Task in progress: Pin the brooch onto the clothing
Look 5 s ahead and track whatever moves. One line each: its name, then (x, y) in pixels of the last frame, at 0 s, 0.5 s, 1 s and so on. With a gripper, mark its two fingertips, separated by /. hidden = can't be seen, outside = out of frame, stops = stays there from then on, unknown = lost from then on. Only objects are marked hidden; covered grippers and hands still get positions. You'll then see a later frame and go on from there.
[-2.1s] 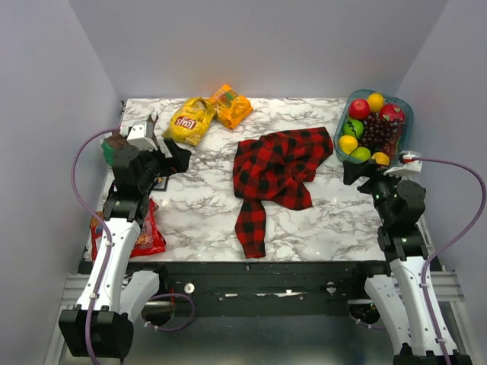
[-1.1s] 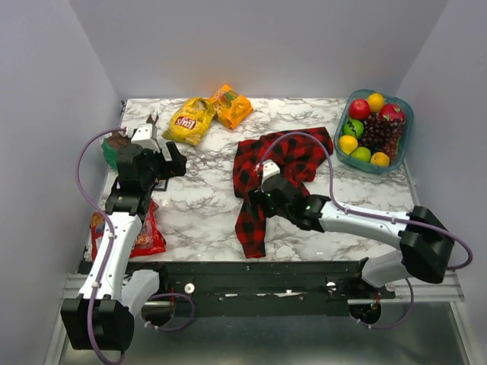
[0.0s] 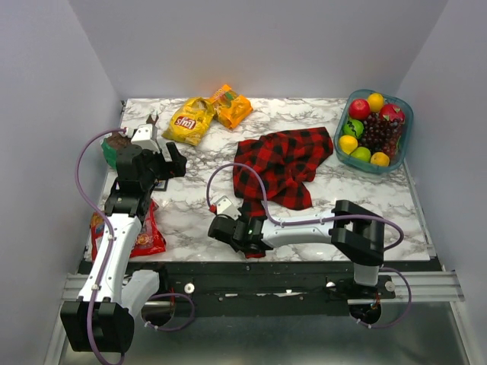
red and black plaid shirt: (275, 175) (275, 175) (226, 174) (221, 220) (232, 226) (232, 222) (243, 203) (262, 172) (247, 204) (239, 208) (236, 206)
robot's left gripper: (160, 159)/(185, 157) (160, 159)/(185, 157) (158, 157)/(183, 157) (161, 157)/(186, 158) (231, 184)/(247, 200) (264, 191)/(277, 209) (292, 192)/(292, 192) (246, 118)/(246, 118) (224, 145)/(224, 145) (207, 140)/(207, 140) (204, 144)/(204, 144)
robot's right gripper: (237, 238)/(247, 229) (239, 227)/(239, 227) (210, 108)/(210, 108) (315, 120)/(315, 120) (336, 135)/(336, 135) (336, 114)/(336, 114) (339, 104)/(339, 104) (340, 96)/(340, 96) (299, 132)/(299, 132) (265, 127)/(286, 124) (284, 204)/(302, 204)

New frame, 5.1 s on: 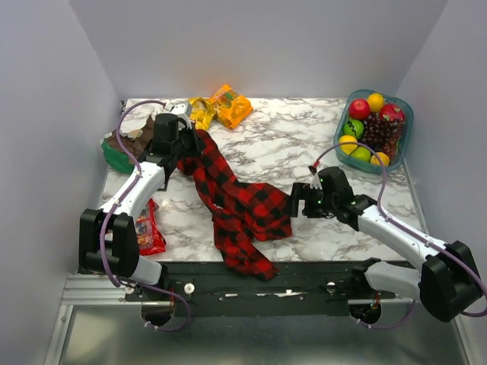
red and black plaid shirt: (236, 205) (236, 205) (236, 202) (251, 176) (285, 152) (287, 166) (283, 184) (283, 190) (283, 190) (282, 190) (277, 192)
robot's left gripper: (204, 144)/(204, 144) (204, 144)/(204, 144) (202, 140)/(202, 140) (188, 100)/(188, 100) (171, 90)/(171, 90) (197, 99)/(197, 99) (203, 139)/(222, 132) (221, 159)/(243, 161) (237, 166)/(256, 168) (235, 185)/(250, 179) (214, 183)/(230, 174)
robot's right gripper: (283, 211)/(300, 212) (276, 219)/(290, 220) (282, 211)/(282, 211) (324, 145)/(324, 145) (434, 109)/(434, 109) (378, 62)/(378, 62) (294, 101)/(314, 102) (310, 145)/(330, 146) (288, 207)/(307, 208) (273, 218)/(292, 218) (251, 226)/(270, 223)

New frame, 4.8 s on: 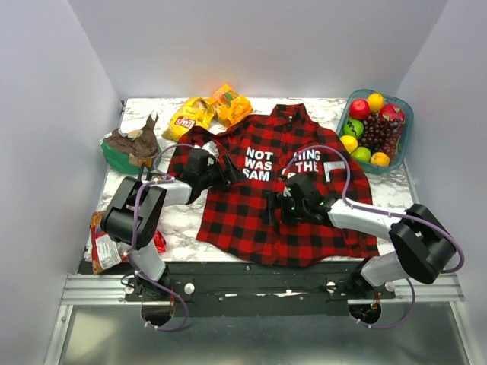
red and black plaid shirt: (281, 190) (272, 194) (272, 195) (272, 195) (272, 195) (272, 195) (272, 193) (270, 192) (266, 190) stops
robot's left gripper: (229, 184)/(245, 177) (208, 183)/(226, 175) (241, 139)/(264, 143) (251, 169)/(272, 176) (248, 172)/(268, 179) (230, 171)/(250, 172) (227, 169)/(247, 170) (225, 167)/(244, 168) (217, 165)/(238, 166) (213, 164)/(234, 166) (238, 170)/(258, 179)
robot's right gripper: (263, 222)/(282, 220) (248, 229)/(267, 225) (304, 194)/(326, 200) (321, 202)/(338, 208) (325, 205)/(332, 208) (328, 207)/(328, 207) (348, 191)/(348, 191) (382, 166)/(382, 166) (339, 206)/(356, 213) (335, 214)/(351, 223) (329, 222)/(342, 228)

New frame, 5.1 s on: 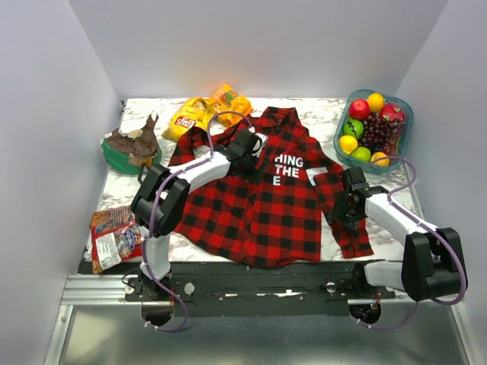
robot's left gripper: (237, 171)/(257, 181) (243, 176)/(249, 179) (242, 175)/(244, 177) (241, 175)/(244, 177) (242, 180)/(246, 182) (238, 178)/(252, 187) (243, 168)/(263, 181) (245, 169)/(264, 182) (245, 170)/(265, 183) (242, 183)/(260, 196) (242, 181)/(260, 194)
robot's right gripper: (330, 222)/(340, 227) (340, 210)/(340, 210) (392, 148)/(392, 148) (411, 179)/(411, 179) (396, 206)/(396, 206) (397, 199)/(414, 214) (371, 209)/(386, 222) (363, 213)/(375, 225) (366, 215)/(370, 219) (373, 212)/(373, 212) (399, 203)/(399, 203)

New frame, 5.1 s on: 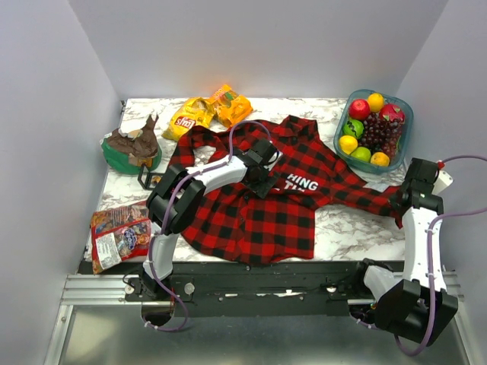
robot's left gripper: (242, 181)/(260, 194) (243, 181)/(261, 194) (243, 181)/(261, 194) (243, 181)/(261, 194) (244, 181)/(262, 195) (244, 181)/(262, 194) (245, 181)/(262, 194) (245, 182)/(263, 195) (245, 182)/(263, 195) (245, 184)/(263, 196) (260, 178)/(278, 194)
robot's right gripper: (400, 205)/(400, 205) (396, 210)/(396, 210) (386, 217)/(386, 217) (386, 212)/(386, 212) (406, 208)/(411, 216) (386, 208)/(394, 218) (377, 215)/(386, 226) (380, 220)/(387, 232) (387, 226)/(387, 226) (394, 206)/(395, 207) (342, 191)/(352, 197)

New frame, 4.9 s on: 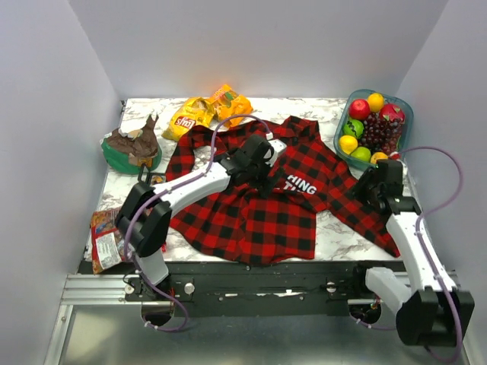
red and black plaid shirt: (272, 192) (272, 192) (277, 195) (281, 197) (280, 197) (279, 197) (279, 197) (279, 196) (278, 195) stops
robot's left gripper: (253, 176)/(272, 190) (276, 224)/(291, 240) (298, 236)/(313, 251) (309, 241)/(322, 258) (255, 176)/(275, 190) (181, 176)/(204, 184) (179, 184)/(181, 185) (164, 149)/(164, 149) (148, 125)/(149, 125) (128, 116)/(130, 116) (112, 109)/(136, 109)
robot's right gripper: (352, 189)/(361, 196) (327, 186)/(337, 191) (322, 182)/(331, 186) (318, 171)/(329, 175) (318, 146)/(332, 151) (310, 162)/(324, 165) (312, 169)/(326, 173) (313, 177)/(326, 180) (313, 182)/(326, 185) stops

